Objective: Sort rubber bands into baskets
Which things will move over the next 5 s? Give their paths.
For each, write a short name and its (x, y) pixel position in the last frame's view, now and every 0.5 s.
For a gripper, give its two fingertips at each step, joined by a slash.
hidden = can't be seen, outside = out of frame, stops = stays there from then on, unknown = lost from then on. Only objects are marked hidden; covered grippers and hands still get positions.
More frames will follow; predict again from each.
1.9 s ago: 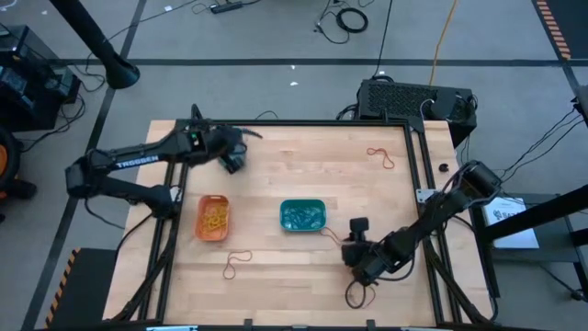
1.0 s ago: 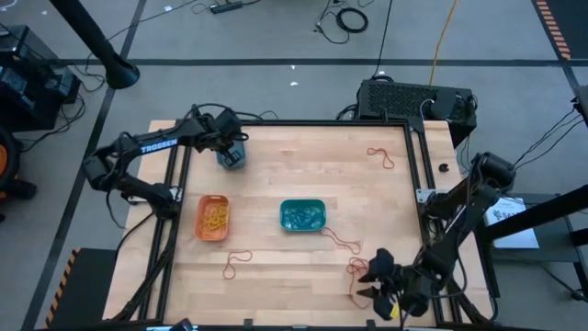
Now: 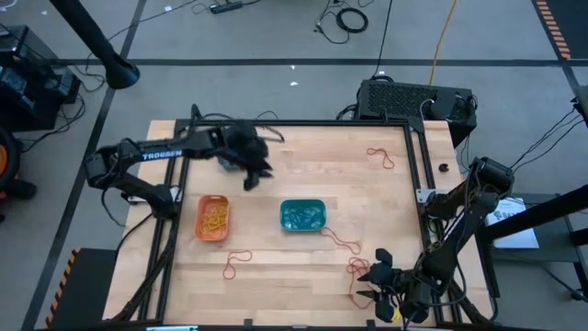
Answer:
red rubber band: (357, 270) (357, 270) (357, 270) (357, 270) (358, 270) (357, 269) (351, 263) (339, 253) (330, 241) (329, 207) (277, 140)
red rubber band: (361, 289) (361, 289) (361, 289) (361, 289) (361, 289) (360, 288) (359, 288) hidden hidden (302, 249) (302, 249)
robot's left gripper: (270, 168)/(270, 174) (307, 234)/(302, 242) (343, 261)/(341, 269) (351, 259)/(349, 267) (351, 263)/(350, 271) (349, 265)/(349, 266) (349, 256)/(349, 256) (338, 239)/(338, 239) (329, 241)/(329, 241) (330, 190)/(330, 190) (264, 126)/(264, 126)

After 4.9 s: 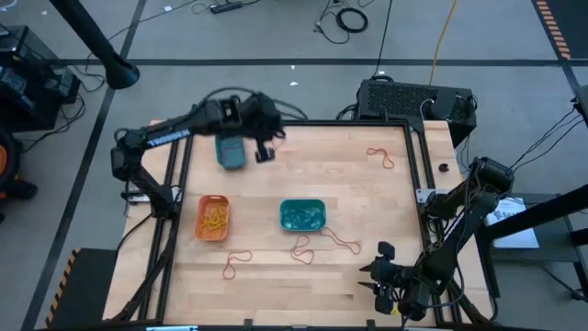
red rubber band: (277, 140) hidden hidden (230, 147) stops
robot's left gripper: (278, 132)/(278, 132) (230, 122)/(230, 122) (218, 146)/(218, 146) (227, 143)/(227, 143) (231, 138)/(234, 142) (275, 170)/(274, 174) (284, 214)/(281, 219) (276, 200)/(274, 206) (272, 210)/(270, 216) (271, 213)/(269, 219) (270, 216)/(268, 222)
robot's right gripper: (359, 282)/(360, 271) (359, 282)/(360, 271) (359, 282)/(360, 271) (358, 283)/(360, 272) (358, 282)/(360, 271) (357, 279)/(359, 268) (367, 216)/(375, 209) (394, 166)/(404, 163) (385, 157)/(393, 154) (381, 155)/(390, 153) (380, 163)/(384, 162)

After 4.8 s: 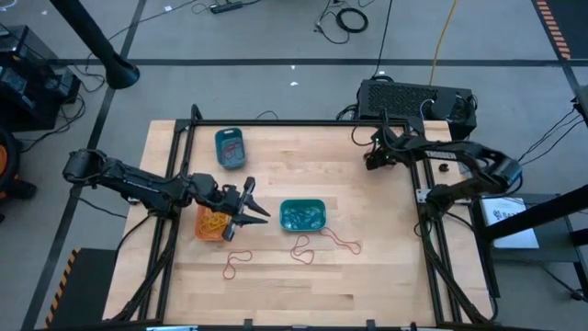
red rubber band: (381, 157) (378, 156) (351, 171) (328, 195) (323, 204) (319, 211) (315, 209) (286, 190) (257, 171) (231, 154) (232, 154)
robot's left gripper: (270, 216)/(268, 222) (270, 216)/(268, 223) (275, 218)/(272, 224) (296, 194)/(296, 203) (318, 199)/(316, 213) (319, 202)/(318, 210) (318, 202)/(318, 203) (286, 175)/(286, 175) (247, 141)/(247, 141) (231, 129)/(231, 129) (223, 142)/(223, 142)
robot's right gripper: (381, 157)/(387, 155) (381, 164)/(382, 163) (353, 163)/(353, 163) (330, 189)/(330, 189) (321, 208)/(321, 208) (320, 209)/(320, 209) (320, 208)/(320, 208) (322, 211)/(322, 204) stops

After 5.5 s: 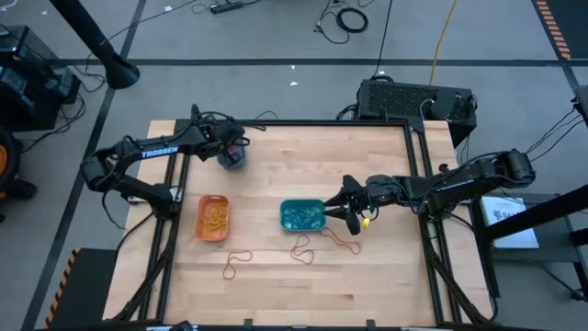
robot's left gripper: (226, 137)/(226, 137) (227, 140)/(228, 141) (223, 141)/(227, 146) (219, 139)/(223, 144) (254, 181)/(254, 187) (286, 247)/(282, 254) (306, 261)/(303, 268) (301, 251)/(298, 258) (299, 251)/(297, 257) (299, 259)/(298, 259) (292, 238)/(292, 238)
robot's right gripper: (323, 213)/(323, 206) (323, 213)/(323, 206) (323, 213)/(323, 206) (323, 214)/(323, 207) (323, 220)/(322, 213) (327, 236)/(326, 228) (327, 258)/(326, 250) stops

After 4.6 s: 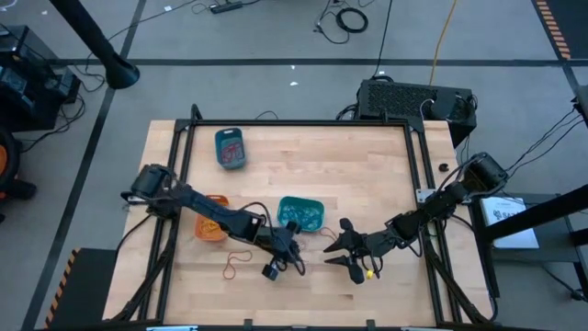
red rubber band: (298, 249) hidden hidden (231, 148) (231, 148) (231, 148) hidden (231, 148) stops
robot's left gripper: (301, 260)/(301, 260) (287, 226)/(287, 226) (253, 166)/(253, 166) (237, 137)/(237, 137) (224, 143)/(224, 143) (224, 142)/(225, 144) (237, 146)/(239, 151) (271, 186)/(270, 193) (256, 250)/(252, 256) (244, 255)/(242, 262) (240, 259)/(238, 265)

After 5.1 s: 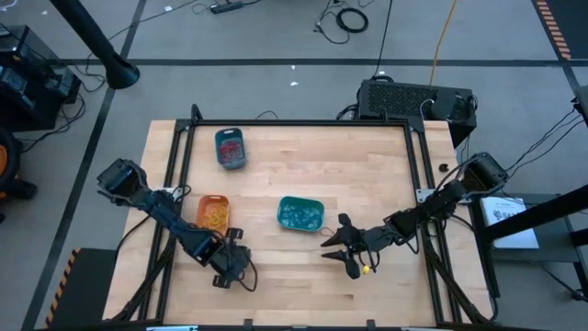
robot's left gripper: (239, 261)/(238, 265) (249, 249)/(249, 249) (249, 205)/(249, 205) (234, 150)/(234, 150) (225, 137)/(225, 137) (238, 133)/(238, 133) (236, 135)/(236, 135) (220, 147)/(220, 147) (227, 151)/(228, 151) (225, 146)/(228, 150) (263, 165)/(263, 169)
robot's right gripper: (321, 256)/(321, 247) (321, 256)/(320, 247) (321, 256)/(320, 247) (322, 256)/(321, 247) (322, 256)/(321, 247) (322, 255)/(321, 247) (322, 255)/(321, 246) (321, 254)/(320, 245) (320, 250)/(319, 241) (320, 250)/(319, 241) (334, 260)/(334, 253)

